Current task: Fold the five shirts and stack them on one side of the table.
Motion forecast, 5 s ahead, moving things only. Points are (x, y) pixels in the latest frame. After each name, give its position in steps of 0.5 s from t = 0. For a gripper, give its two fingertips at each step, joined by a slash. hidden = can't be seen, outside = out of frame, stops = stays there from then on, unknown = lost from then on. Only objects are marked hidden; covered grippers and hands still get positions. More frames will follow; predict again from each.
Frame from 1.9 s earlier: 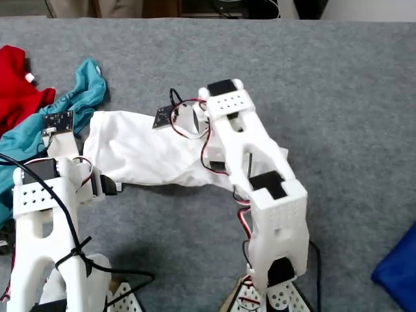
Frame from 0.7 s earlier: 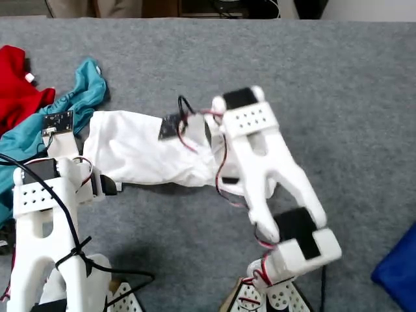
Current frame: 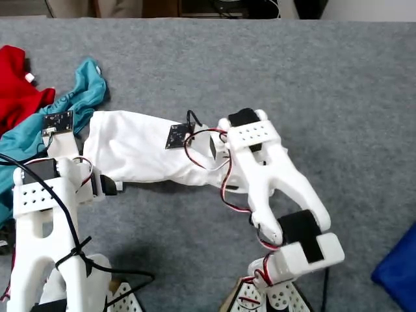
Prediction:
right gripper: (225, 170)/(230, 167) (223, 164)/(228, 161) (226, 159)/(231, 157) (225, 147)/(230, 144) (222, 146)/(227, 144) (225, 133)/(230, 131) (230, 125)/(235, 122) (229, 139)/(234, 136) (225, 141)/(230, 138) (228, 120)/(233, 117) (214, 136)/(220, 133)

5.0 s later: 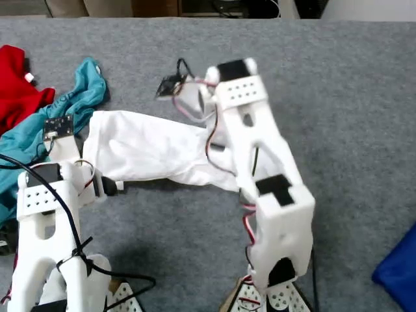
left gripper: (84, 176)/(113, 179) (89, 184)/(111, 168) (89, 182)/(110, 165) (88, 180)/(109, 162) (89, 180)/(110, 162) (89, 180)/(110, 162) stops
right gripper: (214, 136)/(220, 133) (211, 157)/(216, 155) (214, 150)/(219, 147) (216, 142)/(221, 139) (212, 130)/(217, 127) (208, 117)/(213, 115) (209, 119)/(215, 117) (213, 130)/(218, 127) (216, 139)/(221, 137) (223, 144)/(228, 141) (251, 147)/(257, 144)

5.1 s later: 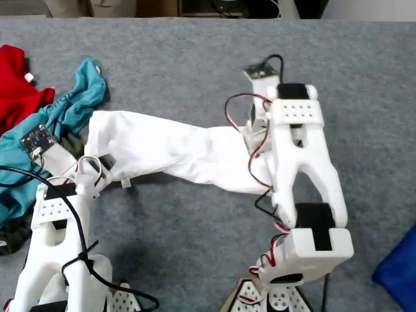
white shirt: (184, 152) (185, 152) (188, 152) (192, 150) (197, 147) (201, 146) (206, 145) (209, 144) (210, 142) (215, 140) (238, 139)
left gripper: (91, 180)/(113, 160) (94, 180)/(116, 164) (94, 180)/(117, 164) (93, 176)/(116, 161) (92, 170)/(115, 156) (99, 162)/(122, 151) (106, 154)/(129, 146) (113, 145)/(134, 140) (120, 134)/(133, 131) (141, 126)/(147, 124) (217, 128)/(222, 128)
right gripper: (256, 149)/(263, 146) (268, 158)/(285, 151) (270, 162)/(287, 151) (273, 154)/(290, 143) (278, 138)/(292, 131) (299, 119)/(313, 116) (320, 101)/(334, 100) (342, 87)/(356, 89) (366, 91)/(379, 94) (385, 94)/(398, 97) outside

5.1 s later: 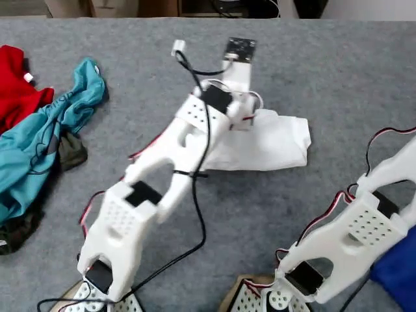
white shirt: (244, 139) (254, 138) (258, 137) (255, 141) stops
left gripper: (237, 129)/(242, 129) (261, 130)/(269, 131) (281, 132)/(293, 132) (275, 129)/(303, 126) (224, 106)/(235, 104) (213, 114)/(222, 113) (213, 118)/(221, 117) (214, 123)/(222, 123) (216, 126)/(224, 126) (225, 128)/(233, 128) (229, 124)/(237, 124)
right gripper: outside outside outside outside (383, 92)/(396, 95) (303, 111)/(317, 110) (285, 136)/(299, 131) (296, 144)/(309, 137) (306, 154)/(320, 147) (300, 168)/(314, 161) (291, 168)/(306, 166)

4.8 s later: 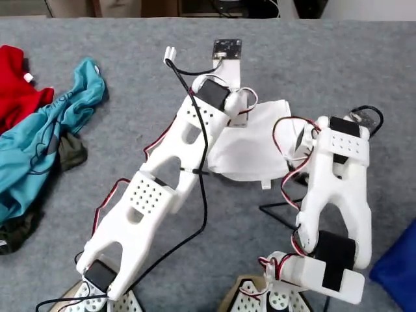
white shirt: (255, 141) (255, 141) (255, 141) (255, 141) (255, 138) (273, 139) (354, 162) (415, 234) (413, 267) (413, 271) (412, 276)
left gripper: (231, 127)/(239, 127) (227, 121)/(235, 121) (218, 112)/(227, 112) (216, 111)/(225, 110) (212, 107)/(220, 106) (212, 107)/(220, 107) (210, 104)/(218, 103) (209, 103)/(217, 103) (209, 103)/(217, 103) (198, 99)/(206, 98) (187, 95)/(196, 94)
right gripper: (294, 172)/(309, 165) (287, 164)/(302, 168) (283, 160)/(298, 169) (286, 158)/(293, 164) (289, 155)/(294, 161) (310, 157)/(315, 162) (396, 183)/(400, 189) outside outside outside outside

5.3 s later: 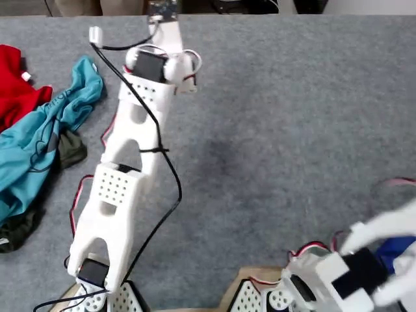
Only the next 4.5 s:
white shirt: (411, 279) (411, 279) (411, 279) (411, 279) (411, 279) (411, 282) (412, 287) (413, 291) stops
left gripper: (180, 93)/(189, 92) (134, 111)/(143, 109) (89, 129)/(97, 127) (43, 147)/(51, 145) (49, 140)/(56, 136) (49, 142)/(56, 138) (31, 146)/(39, 141) (12, 149)/(21, 144) (0, 162)/(3, 156) outside
right gripper: outside outside outside (270, 179)/(277, 174) (266, 207)/(273, 203) (265, 211)/(272, 207) stops

